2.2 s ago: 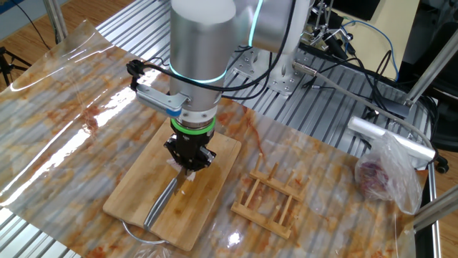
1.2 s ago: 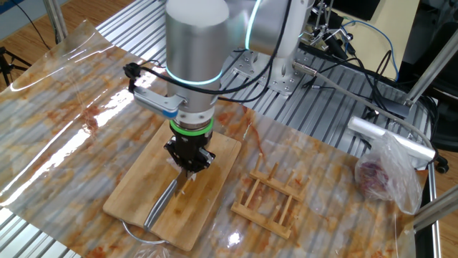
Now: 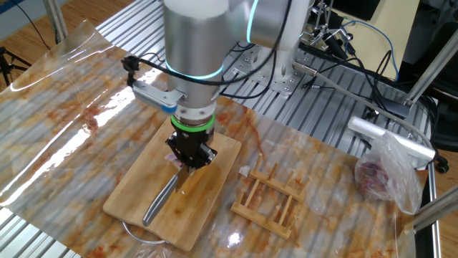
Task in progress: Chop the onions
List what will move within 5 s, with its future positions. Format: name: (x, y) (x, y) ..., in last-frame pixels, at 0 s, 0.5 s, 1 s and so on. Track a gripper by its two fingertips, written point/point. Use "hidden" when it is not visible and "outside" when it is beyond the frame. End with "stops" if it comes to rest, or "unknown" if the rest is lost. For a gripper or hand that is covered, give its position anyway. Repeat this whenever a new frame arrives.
steel kitchen knife: (180, 177) (177, 173) (174, 169) (173, 167) (174, 169) (175, 170) (176, 172) stops
gripper: (191, 171)/(190, 171) (190, 167)/(189, 167) (183, 161)/(183, 161) (183, 160)/(182, 160) (183, 166)/(183, 166) (184, 166)/(184, 166) (184, 166)/(184, 166) (186, 169)/(185, 169) (186, 171)/(186, 171) (187, 171)/(187, 171) (188, 167)/(188, 167)

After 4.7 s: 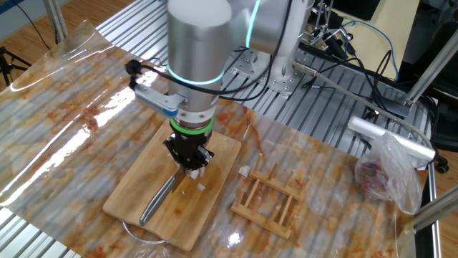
steel kitchen knife: (177, 178) (177, 172) (175, 169) (174, 167) (172, 165) (174, 163) (176, 167) stops
gripper: (186, 172)/(186, 171) (186, 167)/(186, 166) (184, 161)/(184, 160) (183, 160)/(182, 160) (183, 159)/(182, 159) (184, 158)/(184, 158) (185, 163)/(185, 163) stops

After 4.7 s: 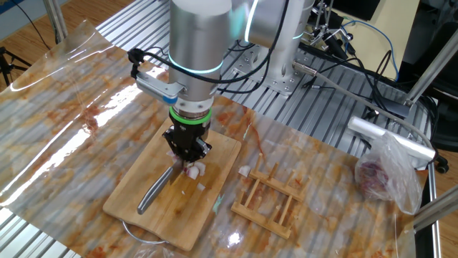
steel kitchen knife: (175, 168) (176, 168) (176, 168) (175, 168) (175, 166) (175, 161) (175, 160) (175, 161) (173, 160) (171, 155) (172, 152)
gripper: (185, 164)/(184, 164) (185, 164)/(184, 164) (186, 163)/(185, 163) (185, 164)/(185, 163) (186, 160)/(185, 160) (185, 156)/(184, 156) (185, 155)/(184, 155) (185, 155)/(184, 155) (184, 156)/(184, 156) (181, 150)/(181, 149) (183, 148)/(183, 148)

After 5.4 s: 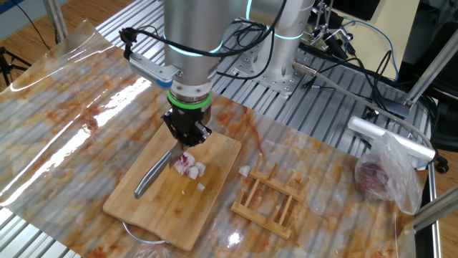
gripper: (185, 148)/(185, 148) (184, 148)/(184, 148) (184, 150)/(184, 150) (185, 155)/(184, 155) (185, 154)/(184, 154) (185, 158)/(185, 158) (185, 159)/(184, 159) (183, 152)/(183, 151) (179, 147)/(179, 147) (181, 148)/(180, 148) (181, 154)/(181, 153)

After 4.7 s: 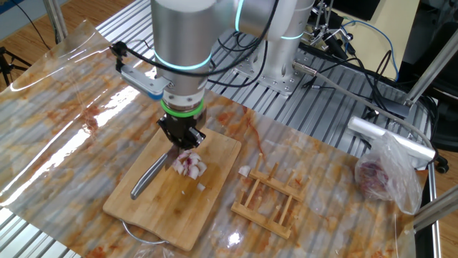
gripper: (181, 150)/(180, 149) (181, 154)/(181, 154) (181, 154)/(181, 153) (183, 153)/(182, 153) (182, 154)/(182, 153) (182, 156)/(182, 156) (183, 156)/(182, 155) (185, 157)/(185, 157) (186, 159)/(186, 158) (186, 155)/(186, 155) (179, 149)/(179, 149)

